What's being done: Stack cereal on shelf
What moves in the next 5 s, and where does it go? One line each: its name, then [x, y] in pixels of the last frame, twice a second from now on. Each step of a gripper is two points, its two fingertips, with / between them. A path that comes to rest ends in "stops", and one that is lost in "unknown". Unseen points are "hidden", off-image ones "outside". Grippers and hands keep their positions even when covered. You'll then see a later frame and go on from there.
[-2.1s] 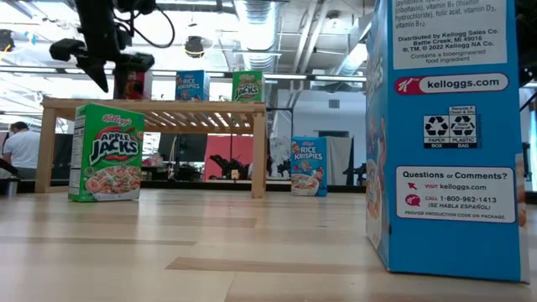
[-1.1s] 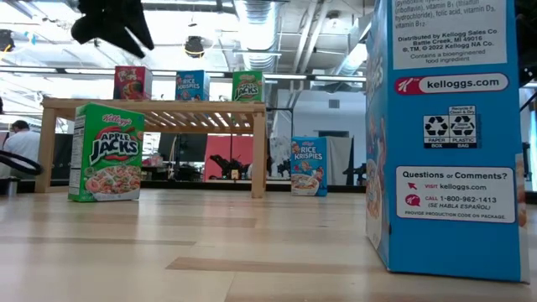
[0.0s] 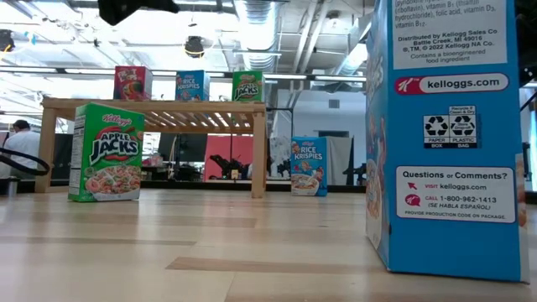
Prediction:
robot's left gripper: [182, 7]/outside outside outside stops
robot's right gripper: [464, 78]/[458, 92] [467, 73]/[461, 92] [467, 60]/[461, 84] [475, 65]/[467, 90] [496, 63]/[480, 91] outside/[488, 15] outside outside outside outside outside

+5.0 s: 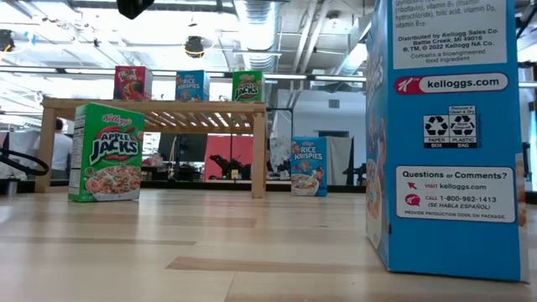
robot's left gripper: outside outside outside outside [189, 4]/outside [166, 16]/outside [130, 29]/[114, 12] [130, 57]/[118, 46] [135, 62]/[126, 53] [132, 77]/[124, 68] [132, 79]/[123, 71]

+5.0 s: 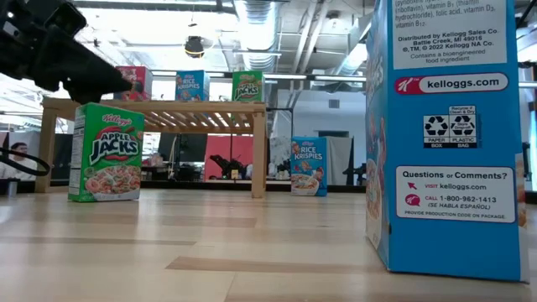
robot's left gripper: [132, 79]/[123, 71] [121, 28]/[109, 16] [120, 62]/[109, 55] [119, 74]/[108, 67] stops

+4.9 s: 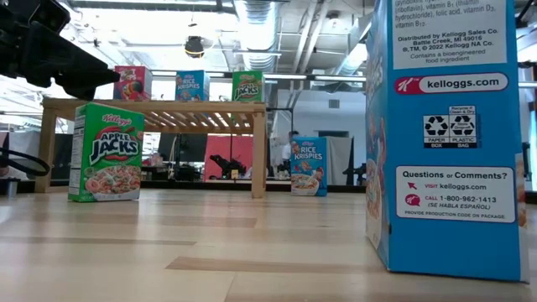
green Apple Jacks cereal box: hidden hidden hidden hidden [324, 60] [312, 59] [296, 61] [283, 63] [268, 64] [254, 65] [253, 69]
robot's right gripper: outside outside outside [465, 10]/[467, 26] [356, 38]/[361, 50] [319, 37]/[322, 45] [299, 40]/[303, 48] [287, 34]/[290, 42] [268, 44]/[270, 50] [263, 45]/[264, 50] [260, 51]/[261, 55]

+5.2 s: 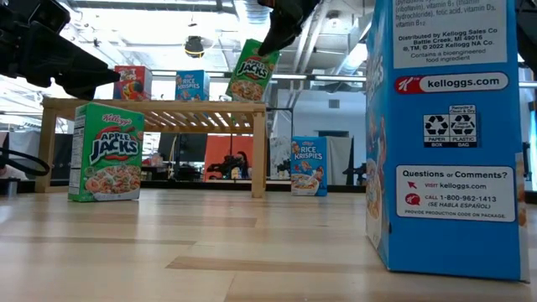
green Apple Jacks cereal box: [253, 71] [263, 81] [264, 84] [264, 85] [264, 85] [264, 85] [258, 82] [251, 81] [251, 81] [251, 81] [243, 79]
robot's right gripper: [260, 54]/[262, 58] [260, 53]/[262, 59] [258, 54]/[261, 59] [260, 54]/[263, 59] [283, 48]/[286, 54] [291, 70]/[294, 76] [275, 79]/[278, 84] [267, 80]/[272, 85] [271, 74]/[274, 84] [242, 64]/[246, 72] [235, 77]/[239, 83]

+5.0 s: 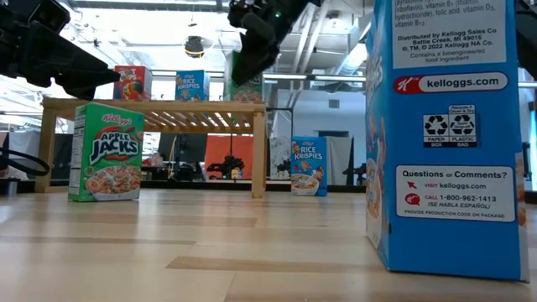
robot's right gripper: [235, 77]/[239, 83] [230, 61]/[235, 69] [216, 35]/[219, 38] [222, 26]/[227, 26] [219, 50]/[223, 53] [223, 56]/[229, 57] [221, 54]/[227, 55] [223, 48]/[229, 49] [233, 34]/[238, 36] [273, 20]/[274, 31] [296, 6]/[297, 24]

